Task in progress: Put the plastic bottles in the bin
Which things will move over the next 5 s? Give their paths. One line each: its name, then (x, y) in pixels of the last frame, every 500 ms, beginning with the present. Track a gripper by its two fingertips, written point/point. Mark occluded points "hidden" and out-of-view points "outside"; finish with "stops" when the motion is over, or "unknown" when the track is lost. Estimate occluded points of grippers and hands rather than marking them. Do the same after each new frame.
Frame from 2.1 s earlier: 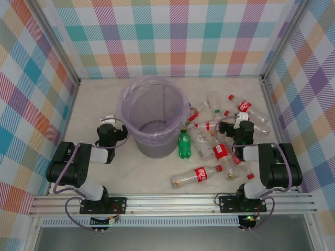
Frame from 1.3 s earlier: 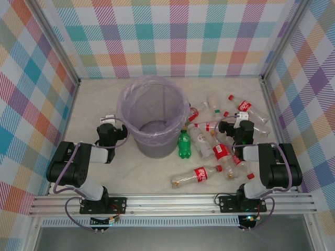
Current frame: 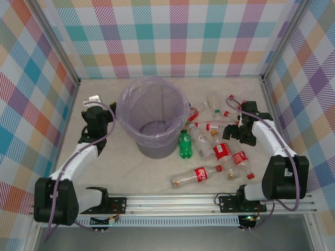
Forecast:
Coca-Cola bottle: (239, 156) (236, 152) (234, 147) (232, 143) (231, 96) (187, 106) (152, 115) (153, 120) (155, 125) (157, 127) (158, 127)
red-label bottle with orange cap: (224, 156) (220, 156) (216, 156) (213, 156) (215, 156) stops
Coca-Cola bottle: (195, 176) (189, 176) (184, 176) (179, 176) (179, 176) (180, 177) stops
robot's left gripper: (91, 110)/(111, 104) (81, 116)/(100, 108) (101, 106)/(117, 100) (116, 111)/(131, 106) (119, 111)/(133, 106) (123, 112)/(133, 108) (122, 112)/(132, 108) (122, 110)/(131, 106) stops
robot's right gripper: (227, 138)/(244, 142) (225, 143)/(240, 148) (225, 143)/(236, 147) (230, 130)/(240, 133) (234, 84)/(241, 87) (165, 73)/(172, 73) (143, 110)/(152, 106) (142, 110)/(154, 104) (195, 89)/(211, 86) (216, 146)/(231, 150) (209, 150)/(223, 155)

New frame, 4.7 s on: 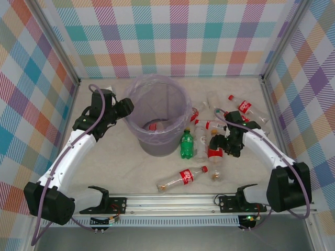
red-label bottle with orange cap: (215, 156) (217, 155) (221, 150) (232, 115) (182, 76) (165, 99) (151, 119) (147, 123) stops
robot's right gripper: (213, 149)/(227, 153) (209, 150)/(222, 155) (214, 143)/(225, 147) (224, 108)/(236, 111) (172, 74)/(183, 72) (147, 107)/(158, 103) (146, 111)/(160, 106) (171, 99)/(188, 93) (207, 155)/(222, 159) (198, 170)/(210, 177) (193, 168)/(205, 176)

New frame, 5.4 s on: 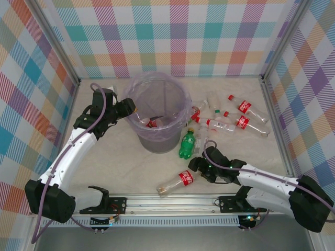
red-label bottle with orange cap: (147, 122) (147, 121) (149, 121) (149, 120) (149, 120) (150, 120) (152, 118) stops
Coca-Cola bottle: (180, 181) (183, 186) (186, 188) (196, 179) (214, 141) (220, 88) (177, 90) (167, 102) (163, 111) stops
robot's left gripper: (121, 109)/(132, 104) (122, 108)/(132, 104) (123, 107)/(133, 103) (123, 107)/(134, 102) (124, 107)/(134, 102) (125, 106)/(135, 102) (128, 103)/(138, 100) stops
robot's right gripper: (190, 167)/(200, 174) (194, 164)/(201, 169) (191, 166)/(199, 170) (194, 158)/(199, 161) (226, 113)/(231, 115) (232, 48)/(239, 49) (165, 56)/(170, 54) (158, 78)/(163, 76) (154, 80)/(169, 75) (208, 111)/(227, 112) (203, 130)/(216, 136)

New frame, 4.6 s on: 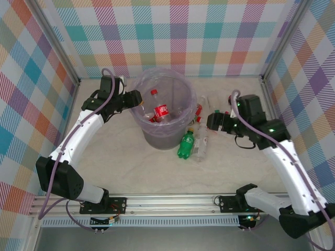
clear bottle with white cap: (200, 143) (202, 143) (203, 143) (204, 143) (207, 145) (216, 146) (221, 146) (216, 127) (193, 85) (161, 89) (155, 106)
robot's left gripper: (129, 101)/(139, 98) (127, 102)/(138, 99) (126, 101)/(137, 99) stops
robot's right gripper: (210, 121)/(227, 124) (201, 128)/(214, 136) (189, 124)/(203, 132) (197, 133)/(213, 140) (198, 138)/(212, 143) (208, 141)/(219, 145) (215, 139)/(226, 143) (214, 140)/(225, 143) (187, 78)/(198, 77) (150, 90)/(160, 88) (148, 91)/(163, 88)

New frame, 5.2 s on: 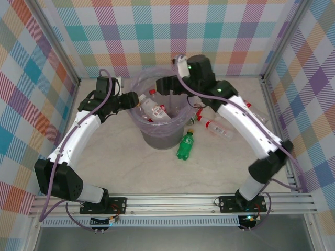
frosted bottle with red cap and band: (216, 128) (216, 128) (216, 128) (216, 128) (218, 135) (219, 139) (218, 139) (222, 136) (226, 132) (200, 93) (168, 96)
robot's right gripper: (157, 84)/(172, 80) (212, 98)/(229, 100) (228, 115)/(243, 119) (215, 119)/(228, 119) (211, 136)/(223, 138) (213, 137)/(229, 141) (214, 134)/(227, 137) (216, 133)/(226, 136) (221, 127)/(230, 130) (195, 87)/(203, 87) (154, 91)/(162, 89)

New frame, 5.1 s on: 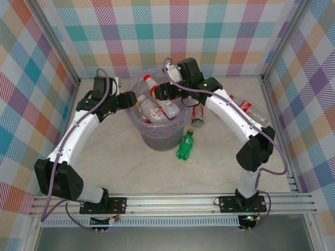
frosted bottle with red cap and band: (162, 97) (167, 102) stops
Coca-Cola bottle: (250, 109) (250, 109) (250, 109) (250, 109) (249, 110) (247, 111) (246, 113) (245, 115) (248, 108) (230, 102) (195, 100)
Coca-Cola bottle: hidden hidden (248, 123) (248, 123) (248, 124) (247, 126) (243, 129) (239, 131) stops
robot's right gripper: (155, 93)/(162, 91) (155, 95)/(166, 91) (222, 90)/(236, 91) (253, 98)/(268, 103) (242, 102)/(256, 105) (240, 104)/(252, 108) (237, 108)/(249, 112) (236, 110)/(249, 115) (240, 106)/(250, 110) (239, 89)/(249, 93) (170, 74)/(179, 70)

